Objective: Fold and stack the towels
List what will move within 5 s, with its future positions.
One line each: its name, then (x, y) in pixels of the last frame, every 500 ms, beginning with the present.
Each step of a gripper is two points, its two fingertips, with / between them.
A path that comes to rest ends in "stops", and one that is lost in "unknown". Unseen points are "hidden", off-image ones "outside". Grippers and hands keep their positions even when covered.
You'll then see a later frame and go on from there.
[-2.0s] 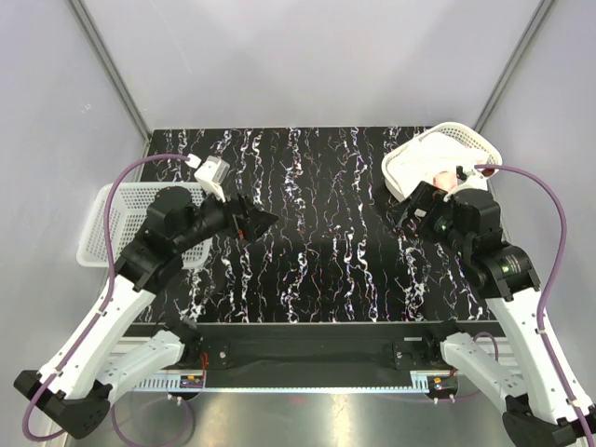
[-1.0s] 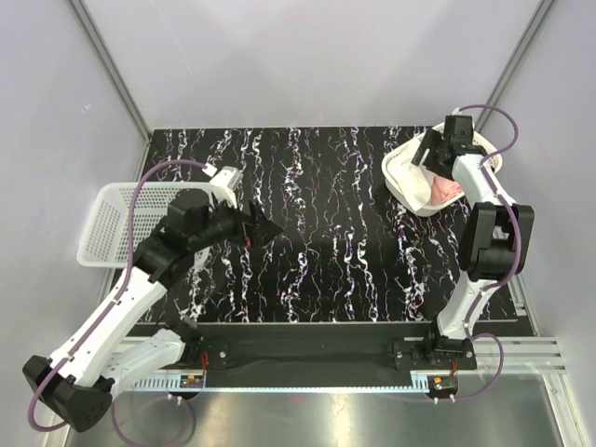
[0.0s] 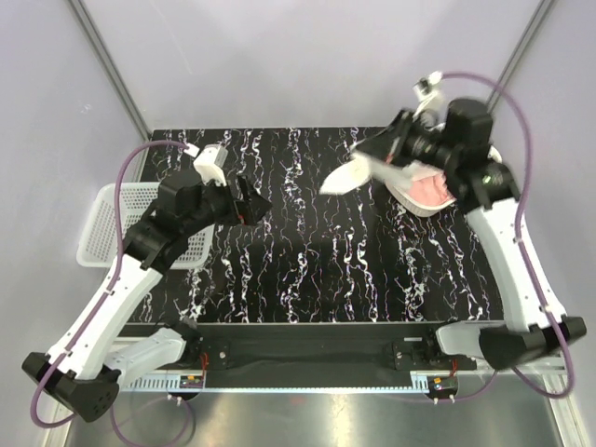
white towel: (382, 170) (353, 238) (353, 243) (353, 243) (353, 243) (353, 243) (353, 241) (354, 237) stops
robot's left gripper: (242, 201)/(271, 203) (238, 235)/(266, 234) (262, 282)/(285, 282) (265, 280)/(287, 278) (261, 283)/(285, 281) (261, 284)/(285, 282) (262, 280)/(286, 280) (275, 280)/(297, 285) (311, 284)/(330, 302) (326, 295)/(342, 314) (327, 304)/(340, 318)
robot's right gripper: (359, 147)/(359, 147) (324, 275)/(333, 278) (332, 238)/(342, 239) (315, 273)/(328, 268) (314, 287)/(326, 282) (315, 286)/(325, 282) (324, 261)/(324, 261) (365, 207)/(365, 207) stops

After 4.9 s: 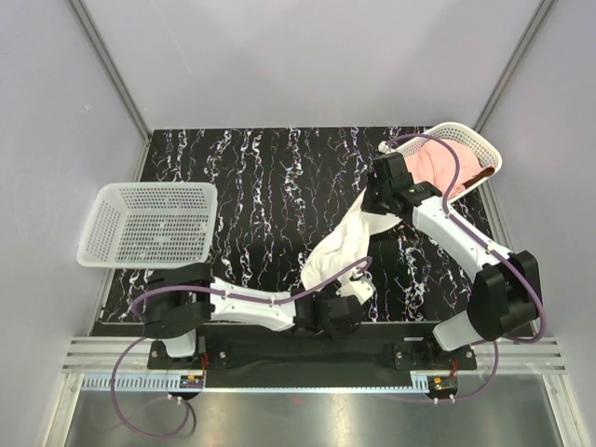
white towel: (355, 235) (354, 231) (345, 181) (336, 213) (318, 212) (312, 169) (312, 182) stops
robot's left gripper: (328, 303)/(342, 320) (318, 294)/(318, 294) (262, 155)/(262, 155) (223, 166)/(223, 166) (243, 101)/(243, 101) (243, 93)/(243, 93) (260, 145)/(260, 145) (269, 199)/(271, 200) (266, 202)/(280, 210) (266, 223)/(280, 226) (252, 234)/(266, 234)
robot's right gripper: (364, 206)/(364, 206) (363, 198)/(363, 198) (394, 97)/(394, 97) (459, 134)/(459, 134) (368, 61)/(368, 61) (361, 65)/(361, 65) (351, 133)/(351, 133) (357, 164)/(357, 164) (361, 176)/(367, 177) (345, 191)/(349, 192) (355, 218)/(358, 218)

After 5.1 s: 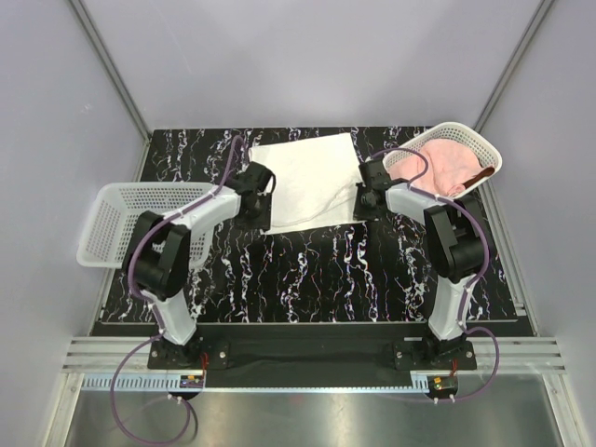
white towel: (312, 183) (318, 198) (326, 213) (326, 213) (326, 213) (326, 213) (326, 213) (326, 215) (327, 220) (327, 224) (327, 229)
robot's left gripper: (249, 229)/(264, 230) (247, 233)/(264, 233) (247, 239)/(264, 238) (254, 243)/(270, 242) (259, 239)/(273, 237) (263, 238)/(272, 237) (268, 235)/(268, 235) (268, 233)/(268, 233) (265, 244)/(265, 244) (263, 242)/(263, 242) (261, 255)/(261, 255)
robot's right gripper: (355, 218)/(358, 219) (354, 236)/(356, 236) (357, 248)/(367, 251) (362, 229)/(373, 231) (377, 249)/(388, 253) (377, 250)/(386, 254) (380, 251)/(380, 251) (380, 240)/(380, 240) (382, 267)/(382, 267) (382, 265)/(382, 265) (381, 273)/(381, 273)

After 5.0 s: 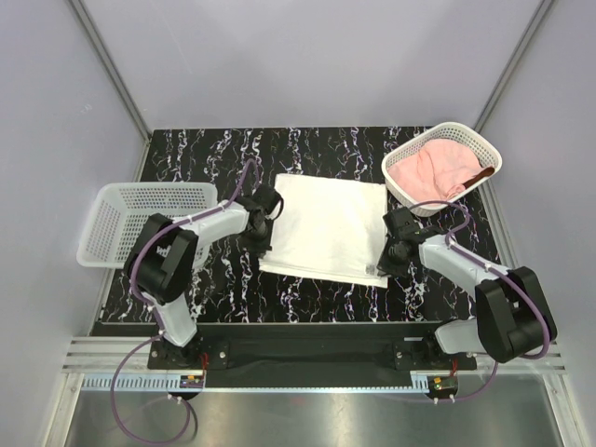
white towel: (327, 229) (328, 235) (329, 239) (329, 240) (329, 243) (330, 245) stops
robot's left gripper: (261, 256)/(261, 256) (261, 243)/(261, 243) (261, 266)/(261, 266) (261, 252)/(261, 252) (259, 271)/(265, 272) (264, 257)/(279, 258) (254, 270)/(269, 271) (259, 276)/(271, 276) (262, 269)/(270, 269) (261, 285)/(263, 286) (259, 284)/(264, 285)
robot's right gripper: (381, 274)/(381, 274) (385, 255)/(385, 255) (385, 287)/(385, 287) (388, 271)/(388, 271) (390, 299)/(391, 300) (383, 287)/(387, 289) (391, 292)/(393, 293) (394, 291)/(395, 291) (394, 290)/(395, 290) stops

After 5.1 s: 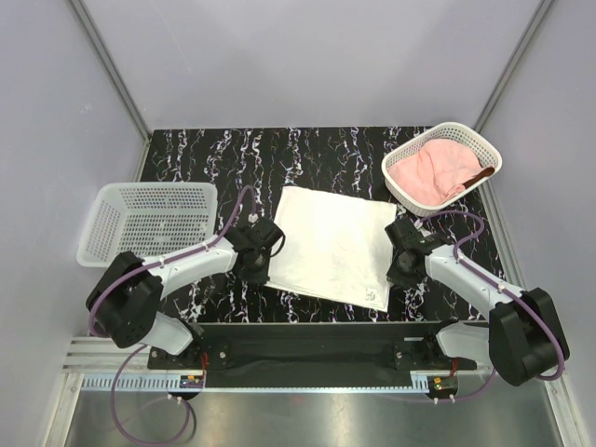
white towel: (332, 248) (332, 248) (332, 248) (332, 248) (330, 248) (330, 248) (330, 248) (329, 248) (325, 246) (314, 241) (313, 240)
robot's left gripper: (256, 281)/(261, 282) (244, 275)/(254, 276) (260, 282)/(263, 282) (252, 271)/(257, 272) (257, 268)/(266, 269) (267, 276)/(278, 277) (287, 198)/(297, 198) (283, 198)/(293, 198) (262, 200)/(273, 199) (236, 182)/(248, 180) (257, 197)/(263, 196)
robot's right gripper: (393, 286)/(394, 286) (393, 284)/(394, 285) (392, 284)/(394, 284) (392, 281)/(394, 282) (390, 282)/(392, 283) (391, 287)/(393, 288) (369, 230)/(374, 232) (348, 230)/(354, 231) (335, 221)/(340, 221) (312, 215)/(317, 214) (330, 191)/(331, 191)

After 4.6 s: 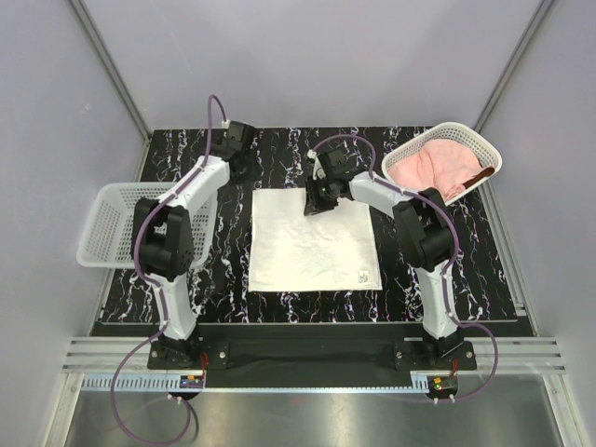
robot's left gripper: (243, 181)/(255, 179) (257, 198)/(263, 198) (253, 196)/(259, 196) (248, 195)/(255, 194) (251, 188)/(258, 187) (250, 189)/(255, 189) (246, 189)/(255, 188) (246, 178)/(259, 179) (248, 177)/(259, 180) (248, 182)/(258, 185) (250, 186)/(257, 188)
robot's right gripper: (307, 214)/(312, 213) (343, 189)/(343, 189) (361, 186)/(361, 186) (361, 185)/(361, 185) (361, 184)/(361, 184) (361, 185)/(361, 185) (361, 184)/(361, 184) (358, 167)/(368, 166) (358, 175)/(366, 173) (359, 184)/(366, 182) (360, 185)/(366, 183)

